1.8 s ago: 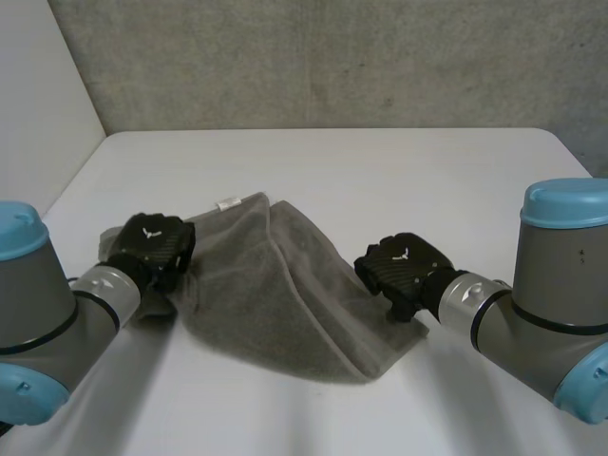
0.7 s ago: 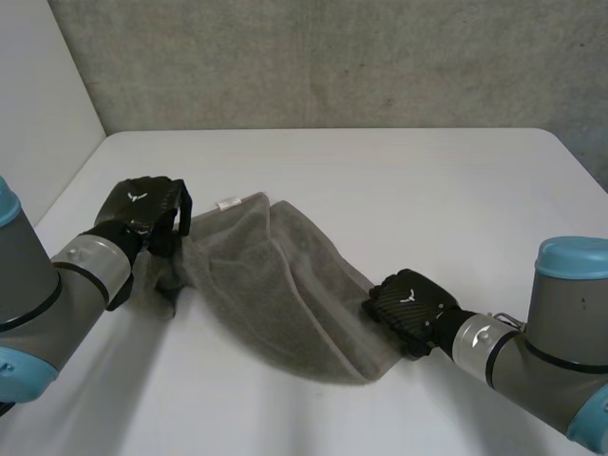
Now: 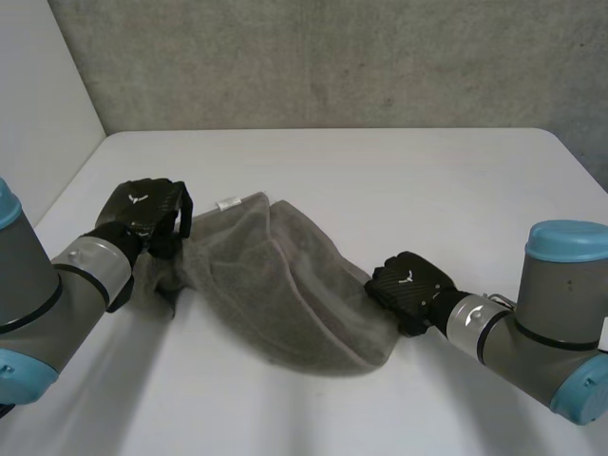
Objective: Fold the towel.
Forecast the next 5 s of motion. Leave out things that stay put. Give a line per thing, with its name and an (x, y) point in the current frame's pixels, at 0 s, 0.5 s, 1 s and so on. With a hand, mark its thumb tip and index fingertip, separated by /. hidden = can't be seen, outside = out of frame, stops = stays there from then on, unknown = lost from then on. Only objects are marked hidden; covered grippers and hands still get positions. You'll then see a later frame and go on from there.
grey towel: (270, 285) (266, 280) (271, 300) (276, 319) (279, 333) (289, 228) (322, 140) (342, 225) (356, 259) (356, 270) (351, 265)
left robot hand: (169, 253)/(184, 236) (170, 256)/(185, 238) (206, 257)/(223, 231) (243, 258)/(261, 223) (266, 251)/(284, 217) (250, 230)/(259, 218) outside (176, 274)/(189, 255) (144, 303)/(166, 277) (164, 268)/(182, 247) (195, 222)/(204, 209)
right robot hand: (403, 331)/(380, 305) (401, 310)/(374, 286) (415, 308)/(390, 285) (429, 306)/(406, 284) (439, 300)/(418, 280) (457, 184)/(443, 164) (482, 136)/(469, 114) (531, 283)/(505, 256) (592, 298)/(566, 270) (567, 272)/(546, 250) (514, 242)/(500, 225)

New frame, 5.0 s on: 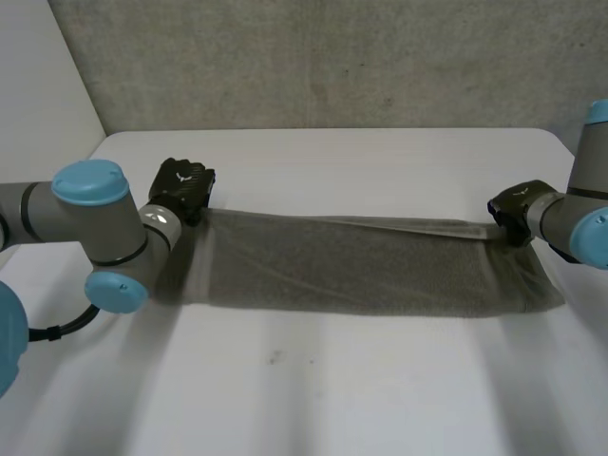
left robot hand: (195, 222)/(204, 209) (199, 226)/(224, 152) (192, 232)/(214, 170) (203, 243)/(221, 198) (219, 248)/(234, 217) (219, 248)/(233, 222) (218, 237)/(229, 218) (222, 223)/(238, 192) (225, 235)/(252, 174) (213, 238)/(236, 171) (209, 240)/(229, 171)
right robot hand: (514, 242)/(500, 225) (514, 200)/(502, 138) (529, 249)/(506, 179) (536, 278)/(507, 207) (533, 278)/(505, 209) (534, 279)/(505, 211) (534, 281)/(505, 213) (534, 283)/(504, 216) (536, 285)/(507, 226) (537, 284)/(514, 244) (545, 283)/(524, 253)

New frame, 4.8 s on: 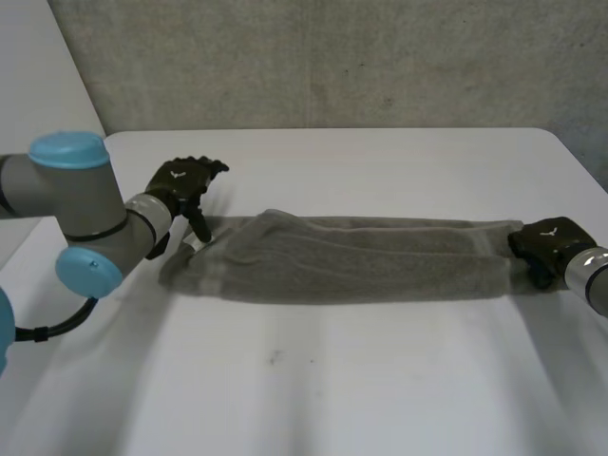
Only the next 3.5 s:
grey towel: (357, 258) (364, 259) (371, 260) (371, 263) (332, 269) (308, 271) (332, 273) (366, 276)
left robot hand: (206, 239)/(227, 169) (213, 240)/(232, 173) (220, 242)/(237, 178) (207, 218)/(217, 145) (177, 202)/(180, 117) (199, 240)/(207, 156) (220, 260)/(232, 174) (222, 258)/(235, 169)
right robot hand: (539, 284)/(518, 255) (554, 280)/(533, 252) (569, 277)/(548, 249) (519, 229)/(501, 203) (316, 242)/(289, 238) (331, 303)/(300, 275) (435, 302)/(406, 258) (473, 281)/(446, 248)

